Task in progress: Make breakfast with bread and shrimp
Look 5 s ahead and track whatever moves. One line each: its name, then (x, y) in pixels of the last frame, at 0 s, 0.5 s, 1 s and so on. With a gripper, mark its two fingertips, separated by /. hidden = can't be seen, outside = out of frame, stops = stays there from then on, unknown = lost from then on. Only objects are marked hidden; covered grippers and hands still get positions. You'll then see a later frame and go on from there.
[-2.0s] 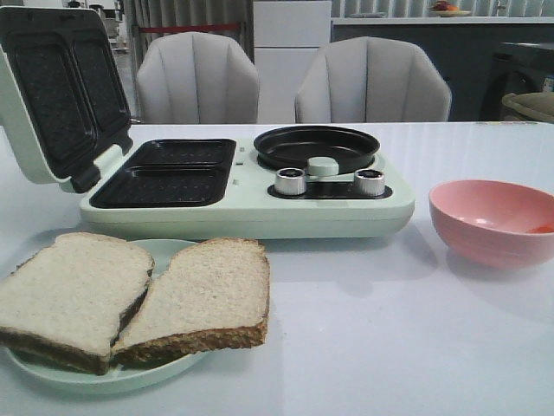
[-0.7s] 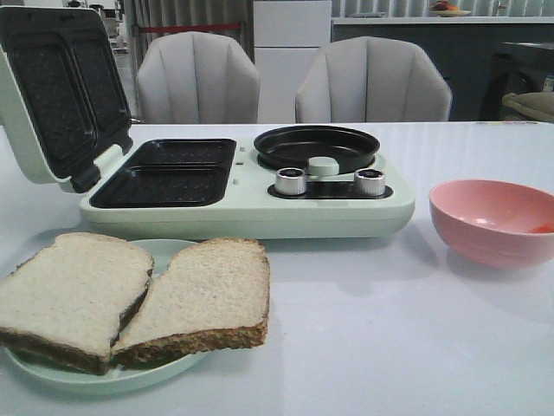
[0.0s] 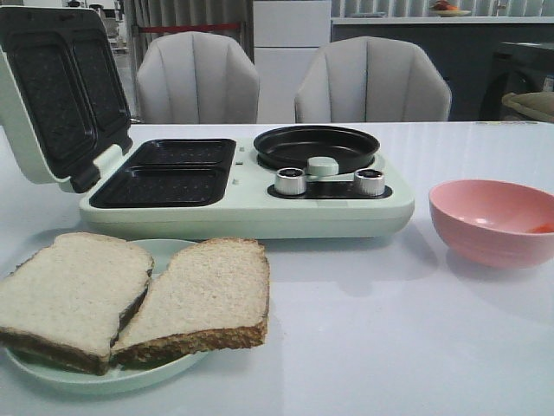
pale bread slice: (74, 300) (74, 300) (74, 300) (74, 300) (74, 300) (74, 300) (74, 295) (74, 267) (90, 222) (133, 148) (177, 73)
robot's left gripper: outside outside outside outside outside outside (10, 314)/outside outside outside (82, 65)/(80, 84) (143, 56)/(144, 70)

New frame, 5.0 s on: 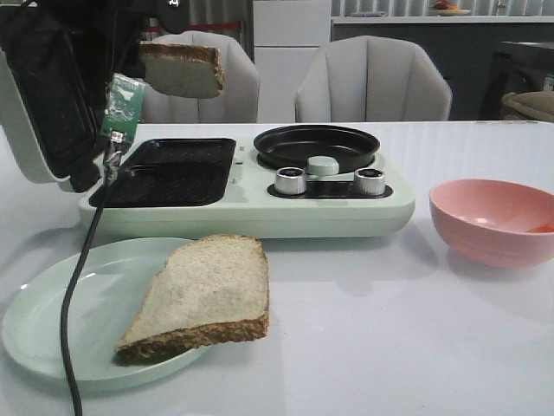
pale bread slice: (179, 70) (179, 111) (179, 135) (180, 141) (181, 143) stops
robot's left gripper: (143, 56)/(144, 70) (154, 113)/(154, 125) (152, 134)/(152, 151) (156, 125)/(159, 166) (115, 69)/(140, 107) outside outside outside stops

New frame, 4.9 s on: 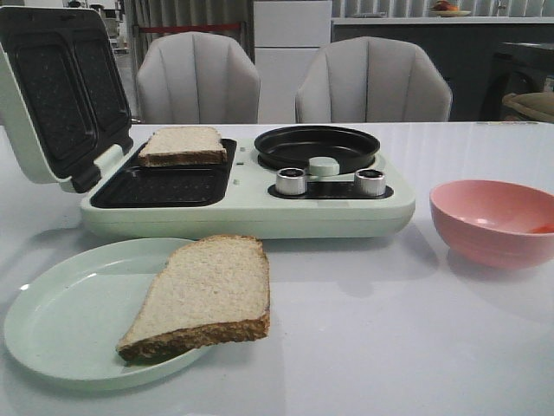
brown-crusted bread slice: (203, 296) (203, 296) (203, 296) (203, 296) (203, 296) (191, 260) (177, 217) (162, 147) (152, 161) (154, 172) (155, 173)
robot's right gripper: outside outside (417, 153)/(478, 183) (279, 213)/(322, 253) (244, 236)/(283, 274) (226, 259)/(254, 284) (214, 192)/(230, 208) (186, 81)/(201, 97) (176, 132)/(191, 147) (182, 94)/(221, 115) outside

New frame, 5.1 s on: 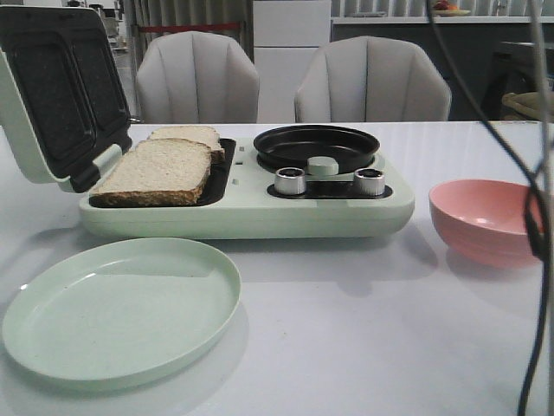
mint green sandwich maker lid: (62, 97) (62, 97) (62, 97) (62, 97) (62, 97) (62, 97) (62, 97) (62, 97) (62, 97) (86, 108) (125, 127)
robot's left gripper: outside outside outside outside outside outside outside outside (3, 67)/(16, 24) (53, 32)/(58, 7) (195, 122)/(205, 107)

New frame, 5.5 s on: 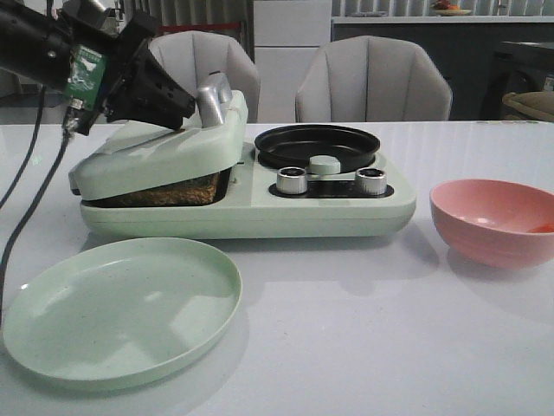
pink bowl: (497, 223) (497, 223) (497, 223) (497, 223) (497, 223) (497, 223) (497, 223) (497, 223) (497, 223) (497, 223) (483, 209)
robot's left gripper: (190, 119)/(200, 106) outside outside outside stops
robot's right gripper: outside outside outside outside outside outside outside outside outside (512, 185)/outside (516, 218)/(534, 220)

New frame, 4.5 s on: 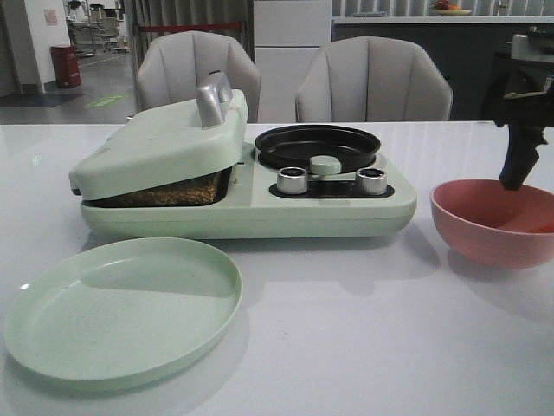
pink bowl: (497, 223) (483, 207) (472, 91) (411, 88) (351, 85) (326, 64) (319, 61) (335, 9) (386, 51) (477, 127) (497, 209)
shrimp: (544, 231) hidden hidden hidden (343, 120) (341, 103) (330, 155) stops
shrimp: hidden hidden (438, 103) (386, 112) (334, 120) (313, 107) (287, 152) stops
robot's right gripper: (512, 187)/outside (516, 216)/(534, 219) (502, 88)/(518, 90) (421, 1)/(436, 2) (371, 53)/(385, 48) (356, 28)/(369, 17) (346, 27)/(357, 15) outside outside (538, 119)/outside (534, 211)/outside

